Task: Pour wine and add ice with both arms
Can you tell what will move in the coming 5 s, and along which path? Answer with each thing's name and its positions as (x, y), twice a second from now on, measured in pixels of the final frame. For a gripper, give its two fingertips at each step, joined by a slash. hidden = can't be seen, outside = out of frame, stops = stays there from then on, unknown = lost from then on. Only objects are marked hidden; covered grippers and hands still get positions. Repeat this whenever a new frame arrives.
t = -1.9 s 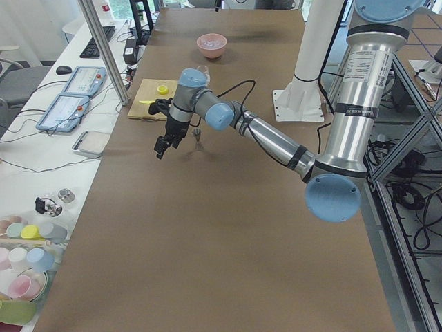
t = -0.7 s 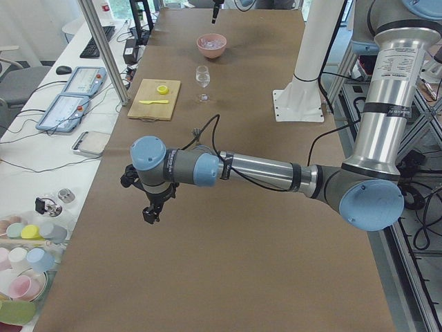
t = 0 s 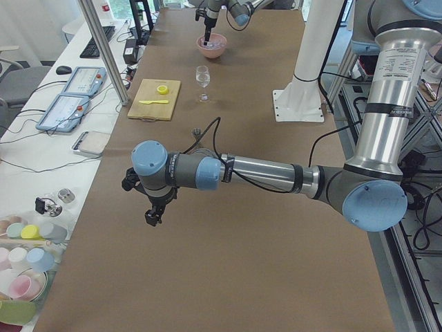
clear ice cube: (209, 46) (209, 46) (209, 46) (209, 45) (210, 45) (209, 46) (208, 50) (206, 53) (205, 57) (203, 63) (202, 68)
robot's right gripper: (205, 44)/(206, 37) (204, 47)/(205, 39) (207, 46)/(208, 38) (209, 47)/(209, 41) (209, 46)/(209, 43) (209, 44)/(209, 41) (202, 41)/(202, 39) (202, 50)/(203, 48) (205, 60)/(207, 57) (202, 66)/(204, 64) (200, 69)/(202, 66)

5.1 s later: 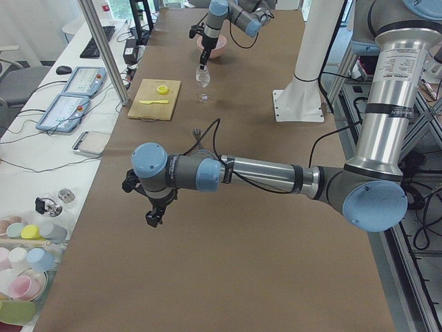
clear ice cube: (202, 69) (202, 70) (202, 74) (203, 78) stops
robot's left gripper: (160, 222)/(174, 200) (160, 223)/(174, 200) (160, 223)/(174, 201) (161, 224)/(175, 201) (171, 234)/(182, 210) (184, 247)/(192, 222) (183, 264)/(192, 239) (184, 261)/(193, 235) stops
robot's right gripper: (200, 69)/(202, 66) (200, 69)/(202, 66) (198, 69)/(202, 63) (198, 68)/(202, 60) (192, 51)/(197, 44) (192, 24)/(195, 18) (202, 11)/(201, 3) (221, 4)/outside (229, 2)/outside outside outside

